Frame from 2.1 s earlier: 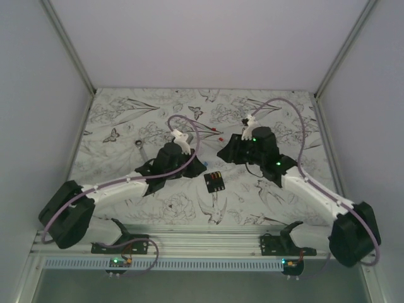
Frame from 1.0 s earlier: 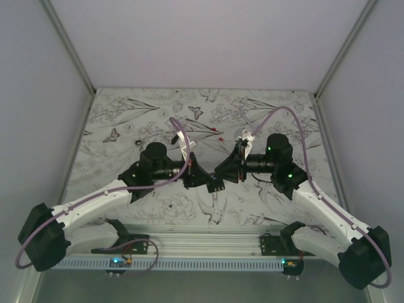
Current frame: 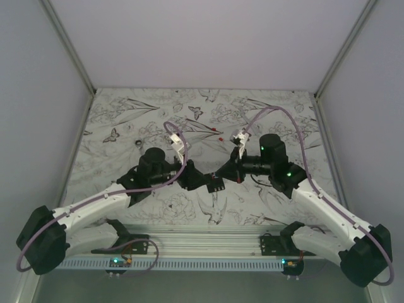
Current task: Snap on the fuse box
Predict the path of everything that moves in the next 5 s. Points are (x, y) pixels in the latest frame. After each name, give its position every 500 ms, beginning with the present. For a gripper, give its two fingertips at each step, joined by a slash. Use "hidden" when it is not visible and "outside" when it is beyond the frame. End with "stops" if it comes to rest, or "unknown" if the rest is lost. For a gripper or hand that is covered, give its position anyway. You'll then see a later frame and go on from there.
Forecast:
left gripper: (211, 180)/(210, 175) (189, 177)/(179, 158) (186, 177)/(178, 157) stops
right gripper: (214, 174)/(215, 176) (225, 179)/(227, 181) (220, 180)/(222, 181) (219, 181)/(221, 181) (219, 181)/(221, 182) (218, 181)/(221, 181) (217, 180)/(220, 180) (216, 178)/(219, 178) (216, 176)/(221, 175) (216, 154)/(224, 152) (216, 143)/(224, 142)

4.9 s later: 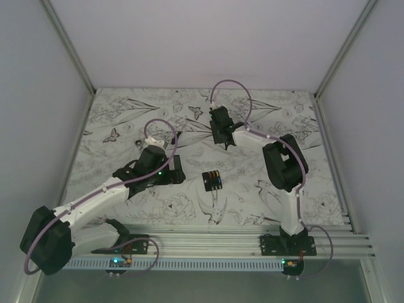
left gripper: (185, 177)/(178, 155) (185, 177)/(178, 155) (185, 177)/(178, 155) (185, 177)/(178, 155) (185, 176)/(178, 155) (185, 176)/(178, 155) (187, 173)/(179, 152) (190, 169)/(180, 146) (195, 161)/(187, 148) (198, 156)/(194, 152) (198, 155)/(195, 152)
right gripper: (215, 143)/(223, 142) (217, 143)/(224, 142) (219, 142)/(225, 142) (221, 142)/(226, 142) (222, 144)/(226, 144) (223, 143)/(226, 144) (222, 145)/(225, 146) (220, 150)/(223, 152) (211, 154)/(214, 156) (201, 156)/(203, 158) (197, 156)/(199, 158)

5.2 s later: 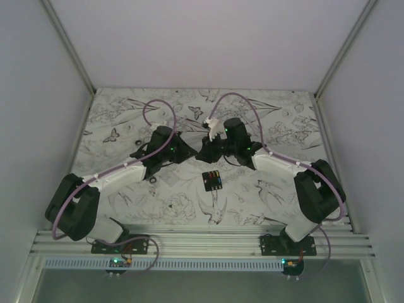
red fuse: hidden (194, 160) (191, 165) (188, 157) (188, 157) (187, 152) (187, 151) (189, 153) (194, 157) hidden hidden
left gripper: (198, 154)/(196, 151) (194, 158)/(194, 156) (190, 164)/(191, 162) (187, 155)/(188, 153) (187, 155)/(188, 152) (186, 151)/(187, 148) (186, 150)/(187, 146) (185, 154)/(186, 150) (188, 170)/(189, 166) (199, 186)/(198, 182) (207, 189)/(205, 181)
right gripper: (196, 156)/(196, 158) (198, 158)/(199, 162) (198, 166)/(203, 172) (193, 158)/(198, 153) (192, 155)/(195, 153) (190, 154)/(192, 152) (188, 152)/(189, 150) (190, 154)/(191, 152) (204, 162)/(206, 161) (224, 171)/(226, 173) (227, 173)/(230, 176)

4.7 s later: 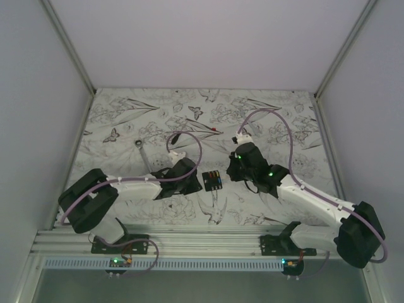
left gripper: (202, 189)/(199, 183) (211, 189)/(210, 179) (203, 187)/(198, 179) (193, 178)/(178, 157) (183, 177)/(168, 157) stops
right gripper: (227, 172)/(229, 174) (228, 175)/(230, 177) (222, 176)/(224, 176) (217, 179)/(220, 177) stops

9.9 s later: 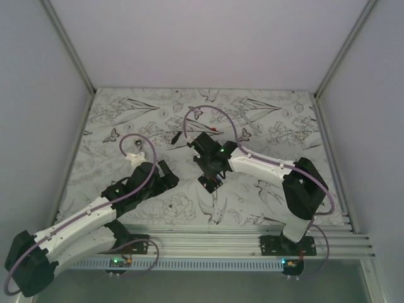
red fuse: (213, 129) (213, 129) (213, 129) (213, 129) hidden hidden hidden hidden hidden (225, 157) (225, 157)
left gripper: (179, 180)/(163, 160) (178, 180)/(163, 161) (178, 181)/(163, 161) (178, 181)/(163, 162) (178, 182)/(164, 162) (178, 181)/(165, 161) (177, 181)/(165, 160) (177, 181)/(165, 160) (178, 181)/(165, 160) (181, 178)/(168, 157) (186, 177)/(174, 154)
right gripper: (208, 176)/(213, 174) (208, 178)/(212, 176) (208, 179)/(211, 177) (210, 181)/(214, 179) (211, 160)/(218, 158) (209, 141)/(218, 140) (207, 133)/(216, 133) (208, 132)/(215, 132) (211, 135)/(217, 134) (220, 148)/(226, 148) (231, 167)/(240, 166)

